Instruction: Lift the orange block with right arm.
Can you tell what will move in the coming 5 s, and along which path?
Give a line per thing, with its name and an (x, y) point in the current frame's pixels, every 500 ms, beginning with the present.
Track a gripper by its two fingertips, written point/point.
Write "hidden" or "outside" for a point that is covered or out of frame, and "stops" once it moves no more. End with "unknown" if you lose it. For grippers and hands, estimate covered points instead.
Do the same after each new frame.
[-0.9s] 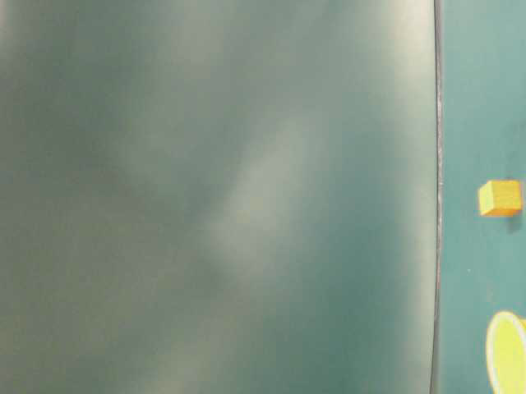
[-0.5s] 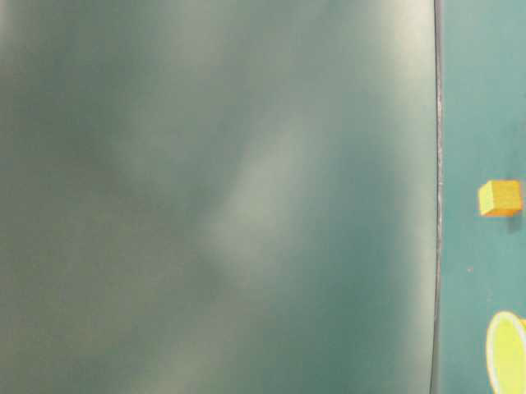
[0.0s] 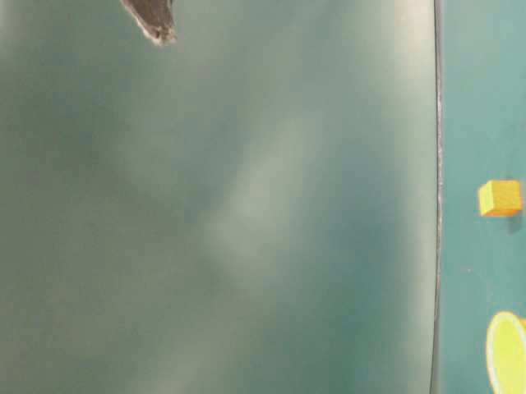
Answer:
black robot gripper: (164, 43)/(173, 39) (168, 95)/(178, 91) (194, 158)/(204, 148) (236, 207)/(248, 185) (246, 213)/(260, 181) (264, 219)/(278, 181) (293, 221)/(304, 182) (328, 223)/(337, 183) (375, 227)/(380, 187) (421, 215)/(423, 175) (464, 215)/(464, 176)

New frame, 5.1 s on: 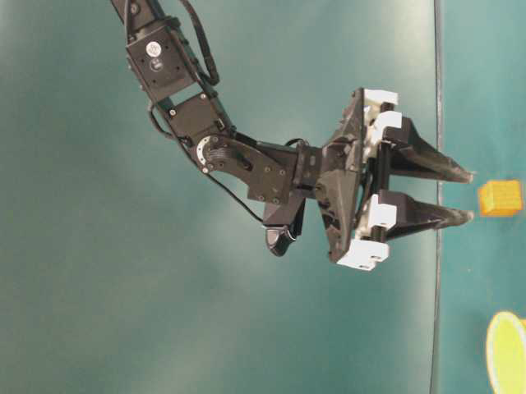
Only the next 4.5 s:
orange block: (501, 198) (501, 198) (501, 198) (501, 201) (495, 204) (459, 214) (417, 216) (374, 209) (346, 206) (331, 208)
black robot gripper: (472, 216)/(473, 177) (486, 219)/(489, 179) (495, 221)/(497, 179) (498, 219)/(501, 184) (492, 221)/(494, 187) (455, 231)/(457, 197) (413, 233)/(416, 200) (370, 226)/(373, 193) (342, 223)/(346, 189) (326, 225)/(331, 191)

